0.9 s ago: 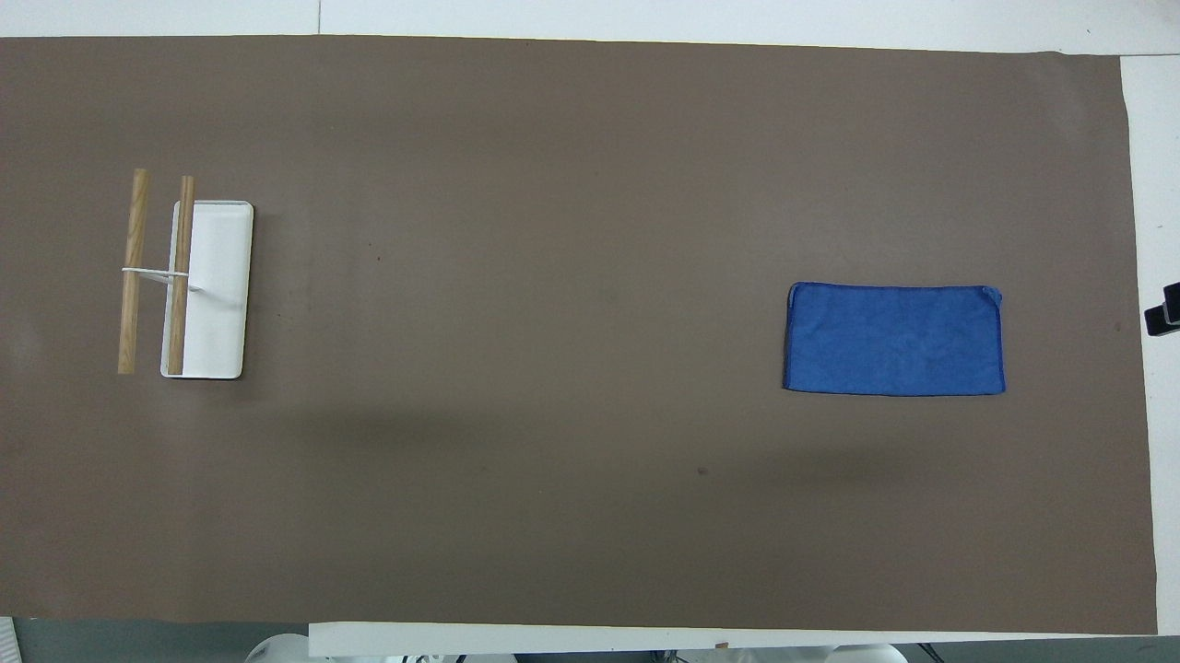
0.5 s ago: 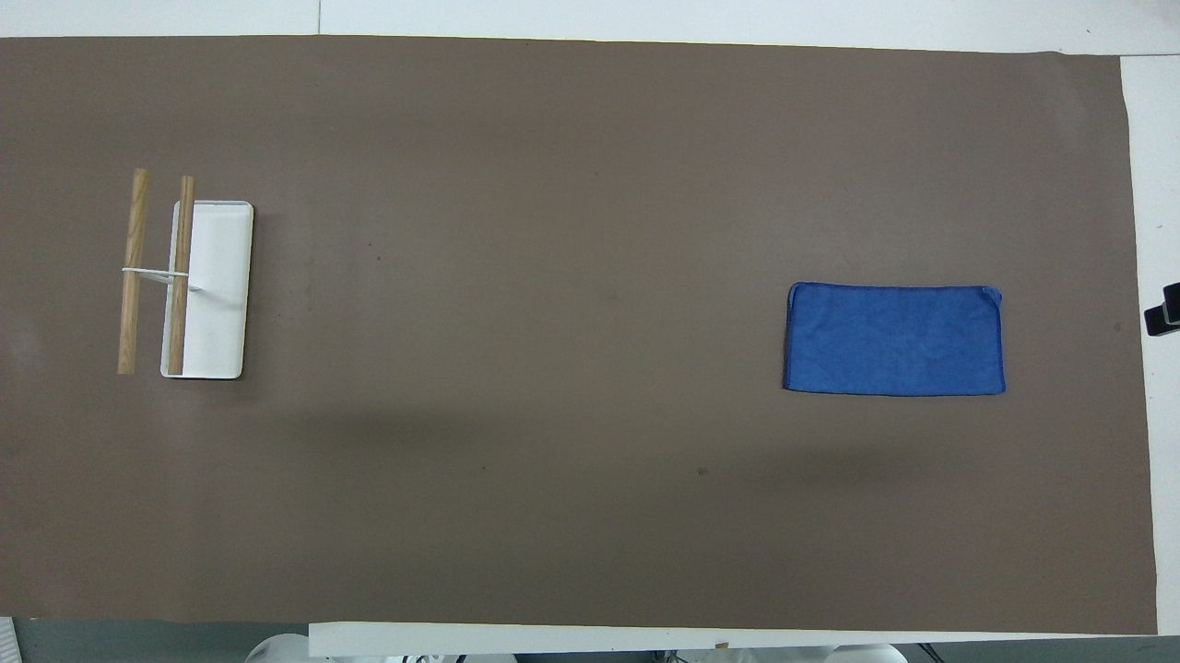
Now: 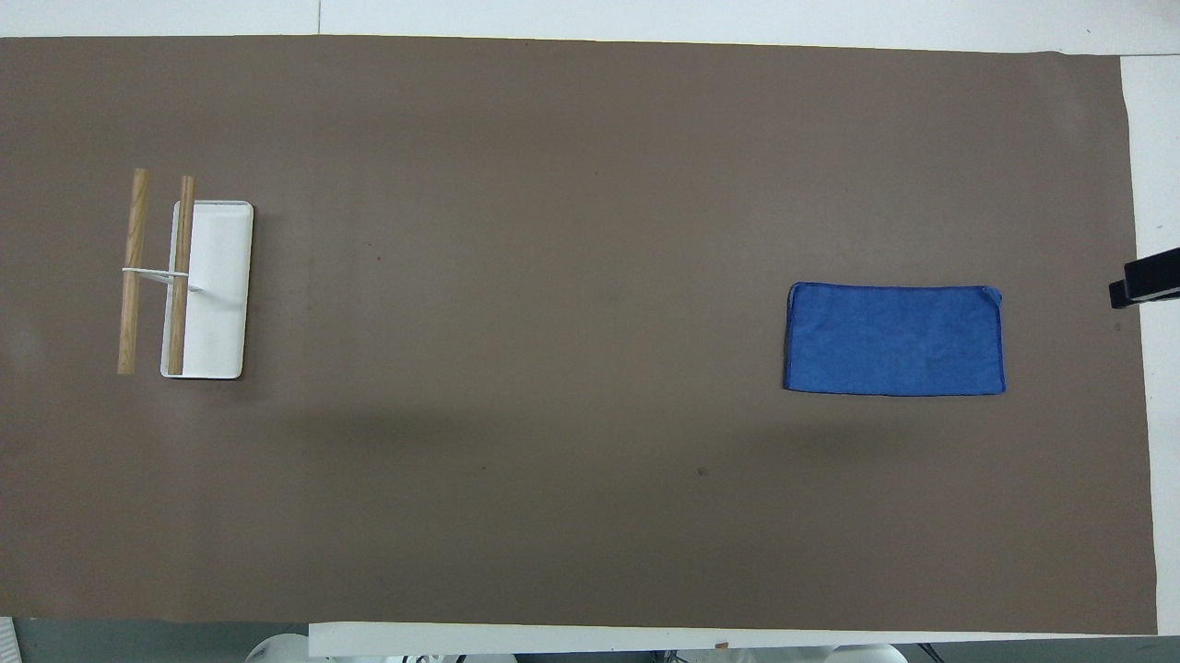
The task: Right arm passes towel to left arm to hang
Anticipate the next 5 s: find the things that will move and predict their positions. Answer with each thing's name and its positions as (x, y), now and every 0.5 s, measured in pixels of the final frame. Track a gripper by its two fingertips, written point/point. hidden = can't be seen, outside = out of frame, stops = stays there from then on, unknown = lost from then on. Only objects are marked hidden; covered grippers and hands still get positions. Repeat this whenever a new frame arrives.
blue towel: (894, 339) (894, 339) (894, 339) (894, 339) (896, 340) (895, 343) (881, 326) (795, 299) (637, 318) (561, 335) (531, 335)
robot's left gripper: outside outside outside outside outside outside outside (157, 212)/(76, 280) (365, 194)/(337, 287) (473, 268)/(453, 345) (494, 304)/(473, 369)
robot's right gripper: outside/(1113, 294) (989, 291)/(912, 286) (941, 331)/(879, 332) (936, 347)/(884, 352) (932, 356)/(885, 360) (911, 358)/(901, 359) (923, 337)/(916, 338) (842, 297)/(836, 296) (653, 310)/(648, 305) (584, 308)/(580, 301) (559, 316)/(555, 308)

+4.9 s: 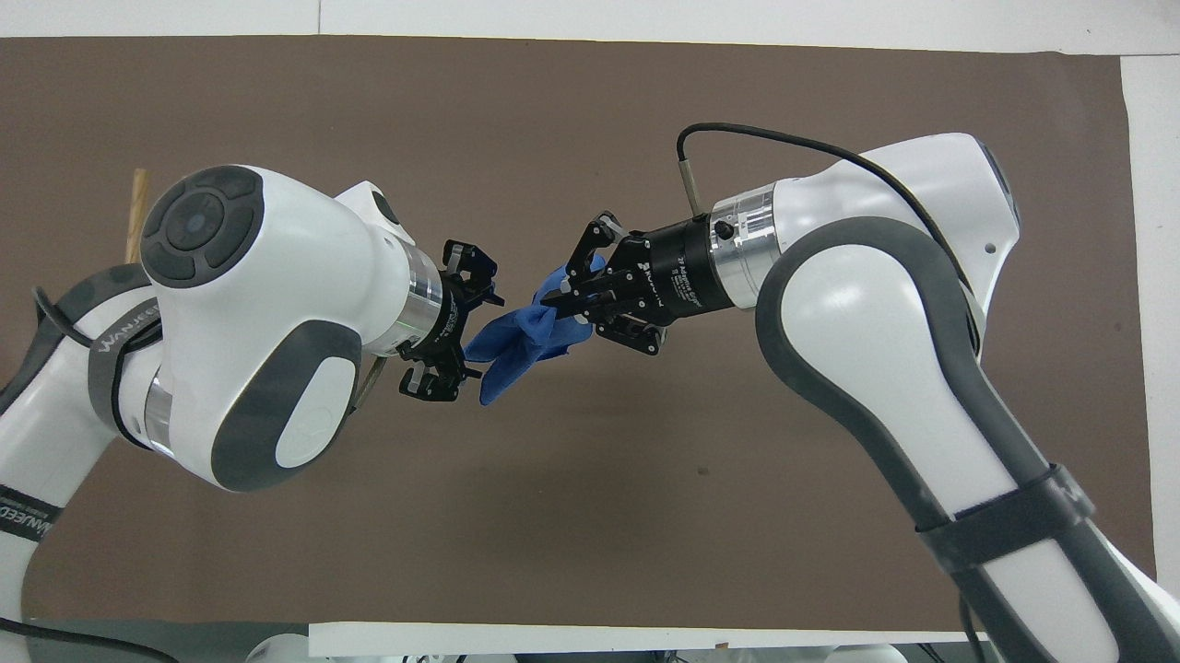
blue towel: (529, 335) (539, 335) (522, 337) (360, 283) (213, 284) (160, 262) (144, 250) (151, 257) (161, 263) (177, 263) (177, 263)
robot's left gripper: (491, 300)/(470, 367) (494, 332)/(486, 359) (442, 313)/(442, 314) (316, 262)/(315, 263) (95, 225)/(94, 227) outside outside (25, 260)/(24, 263) (15, 272)/outside (70, 214)/outside (55, 212)/outside
robot's right gripper: (560, 315)/(556, 308) (560, 314)/(557, 307) (549, 323)/(545, 316) (702, 312)/(654, 272) (1027, 284)/(934, 266) outside/(1146, 268) outside/(1120, 263) outside/(1114, 287) outside/(1117, 280) outside/(1112, 282) outside/(1122, 285)

